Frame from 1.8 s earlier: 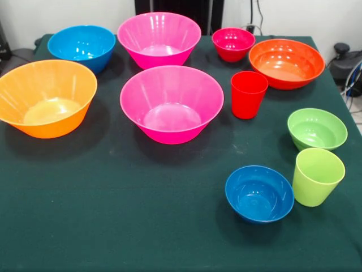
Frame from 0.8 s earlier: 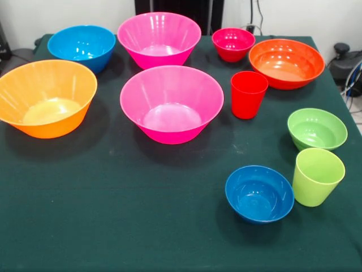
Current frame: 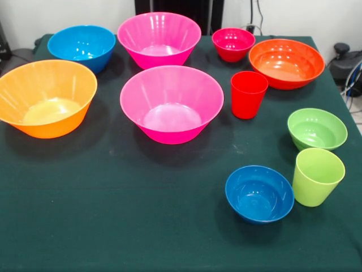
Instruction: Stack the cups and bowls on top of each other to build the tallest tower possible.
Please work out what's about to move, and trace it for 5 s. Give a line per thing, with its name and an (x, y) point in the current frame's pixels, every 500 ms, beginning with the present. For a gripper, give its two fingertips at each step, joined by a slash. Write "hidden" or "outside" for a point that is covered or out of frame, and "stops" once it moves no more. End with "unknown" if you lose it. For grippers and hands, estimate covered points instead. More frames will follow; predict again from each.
gripper: outside outside/(273, 3) (292, 15)/(262, 20) (275, 29)/(244, 34) (260, 43)/(229, 49) (248, 62)/(217, 67) (233, 70)/(202, 76) (208, 78)/(177, 84) (205, 87)/(173, 95) (213, 87)/(181, 95) (229, 85)/(197, 94)

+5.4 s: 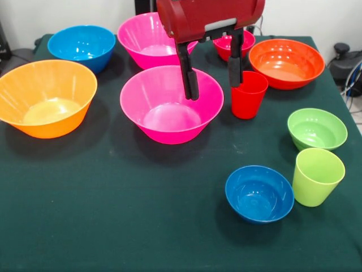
gripper: (236, 84)/(204, 94) (238, 84)/(206, 94) (241, 84)/(209, 94) (246, 77)/(216, 88) (251, 56)/(231, 72) (250, 57)/(241, 75) (259, 58)/(251, 76) (264, 57)/(258, 74) (253, 60)/(248, 76) (248, 60)/(243, 76) (245, 67)/(240, 83)

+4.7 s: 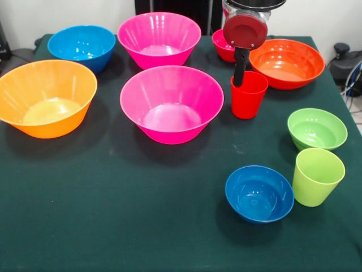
gripper: (247, 61)/(242, 78) (243, 70)/(238, 86) (245, 76)/(240, 92) (247, 76)/(243, 92) (248, 76)/(244, 92) (249, 77)/(244, 93) (249, 79)/(245, 95) (248, 79)/(245, 95) (249, 83)/(245, 99) (250, 90)/(246, 106) (249, 89)/(246, 105)

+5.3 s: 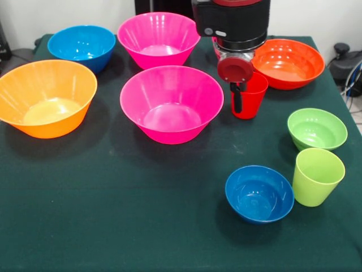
gripper: (246, 89)/(243, 105) (236, 87)/(232, 102) (241, 83)/(238, 98) (250, 78)/(248, 93) (252, 78)/(249, 93) (253, 81)/(251, 96) (251, 85)/(250, 99) (246, 91)/(244, 105) (238, 93)/(237, 106) (238, 91)/(236, 104) (238, 87)/(236, 99)

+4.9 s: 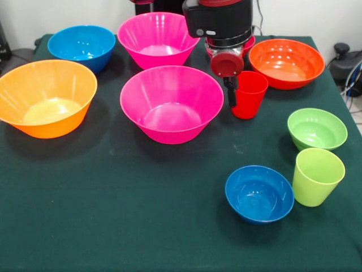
gripper: (237, 87)/(236, 100) (241, 86)/(240, 98) (244, 86)/(243, 98) (246, 87)/(245, 99) (251, 83)/(251, 95) (260, 76)/(261, 88) (268, 77)/(270, 88) (267, 78)/(270, 89) (262, 78)/(263, 90) (258, 79)/(259, 90) (258, 78)/(259, 90)

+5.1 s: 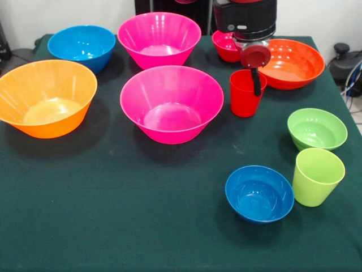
red plastic cup: (247, 92) (247, 92) (246, 92) (245, 92) (244, 89) (242, 90) (241, 73) (256, 36) (272, 27) (255, 36) (228, 40)
gripper: (258, 78)/(259, 90) (256, 79)/(258, 90) (250, 81)/(251, 92) (244, 85)/(245, 91) (244, 88)/(244, 88) (243, 87)/(243, 87) (245, 63)/(245, 63) (259, 20)/(259, 20) (277, 4)/(277, 4) (262, 14)/(262, 14) (210, 23)/(210, 23)

